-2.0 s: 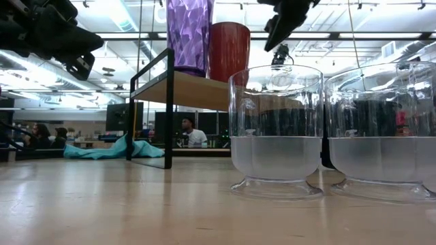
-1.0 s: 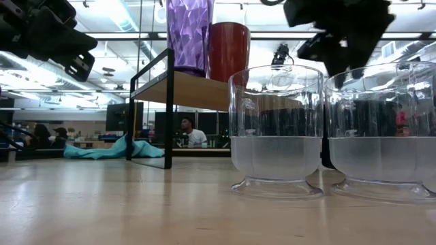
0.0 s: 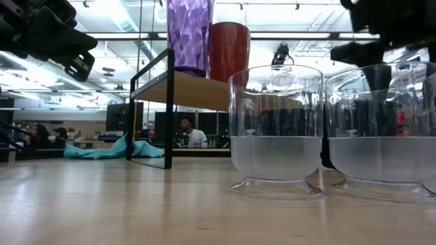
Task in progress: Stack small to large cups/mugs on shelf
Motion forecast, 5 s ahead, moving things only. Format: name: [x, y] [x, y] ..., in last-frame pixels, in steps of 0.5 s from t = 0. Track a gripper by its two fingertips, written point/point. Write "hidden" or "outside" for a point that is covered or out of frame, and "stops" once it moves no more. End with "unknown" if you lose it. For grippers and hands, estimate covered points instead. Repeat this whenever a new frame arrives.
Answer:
black ceramic mug: [356, 135] [356, 135] [367, 128] [351, 89] [305, 52] [275, 59] [260, 67] [258, 68] [258, 70] [259, 71] [265, 74]
robot's right gripper: [433, 110]/[383, 111] [409, 127]/[385, 125] [410, 124]/[404, 123] [381, 71]/[377, 72] [321, 39]/[319, 39] [289, 54]/[288, 54] [268, 66]/[267, 66] [266, 64]/[264, 64] [268, 67]/[267, 67] [268, 66]/[266, 66] [274, 69]/[272, 69]

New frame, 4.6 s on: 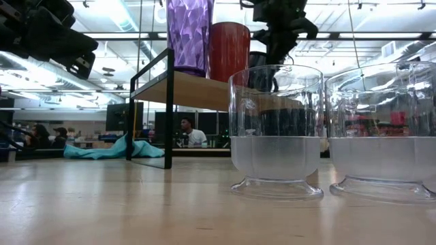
black ceramic mug: [259, 71] [265, 74] [265, 77] [265, 80] [265, 80] [264, 79] [259, 78] [258, 78] stops
robot's right gripper: [269, 67]/[267, 67] [276, 69]/[274, 69] [276, 69]/[273, 69] [275, 60]/[270, 60] [292, 68]/[289, 69] [281, 79]/[278, 80] [269, 75]/[267, 75] [283, 77]/[280, 78] [273, 79]/[271, 80] [270, 79]/[267, 79] [280, 81]/[277, 82]

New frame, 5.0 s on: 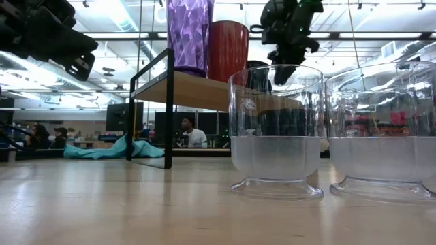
robot's left gripper: [96, 45]/[94, 43] [95, 45]/[94, 43] [95, 45]/[94, 43] [96, 45]/[93, 43] [96, 45]/[94, 43] [95, 45]/[94, 43] [96, 45]/[94, 43] [97, 45]/[94, 43] [108, 55]/[107, 55] [111, 63]/[110, 62] [111, 64]/[110, 62]
robot's right gripper: [280, 81]/[277, 82] [268, 80]/[265, 80] [268, 87]/[266, 87] [263, 86]/[261, 86] [261, 84]/[258, 83] [269, 88]/[266, 88] [278, 85]/[274, 86] [269, 83]/[265, 84] [274, 83]/[269, 83] [271, 80]/[266, 80] [262, 70]/[262, 71]

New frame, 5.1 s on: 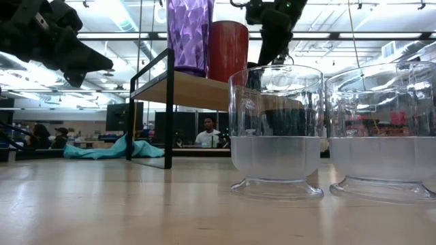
robot's right gripper: [259, 68]/[259, 69] [257, 66]/[259, 68] [251, 65]/[253, 66] [258, 72]/[259, 73] [255, 80]/[256, 80] [254, 79]/[255, 80] [253, 79]/[254, 80] [252, 79]/[253, 79] [258, 79]/[259, 80] [284, 63]/[285, 64] [296, 63]/[297, 67]

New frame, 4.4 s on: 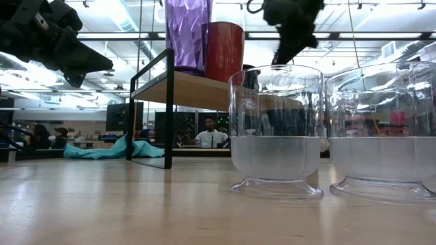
black mug with flared rim: [286, 137] [286, 137] [286, 137] [286, 137] [286, 137] [292, 138] [299, 120] [306, 98] [314, 75] [296, 57] [279, 62]
robot's right gripper: [279, 66]/[280, 67] [295, 62]/[296, 64] [280, 66]/[284, 72] [280, 72]/[279, 78] [291, 98]/[287, 101] [310, 129]/[303, 129] [306, 124]/[304, 124] [319, 100]/[318, 101] [323, 57]/[323, 57] [303, 29]/[302, 30] [284, 54]/[283, 54]

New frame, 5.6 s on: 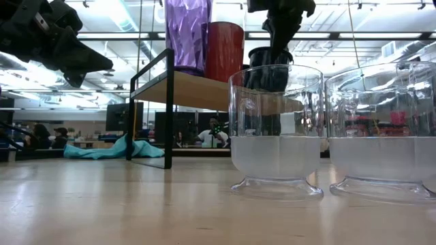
robot's right gripper: [273, 59]/[273, 60] [270, 59]/[269, 59] [271, 63]/[269, 64] [266, 62]/[264, 62] [265, 56]/[263, 57] [263, 53]/[260, 55] [288, 35]/[283, 39] [302, 58]/[299, 61] [291, 69]/[289, 70] [298, 69]/[294, 71] [287, 30]/[279, 45]

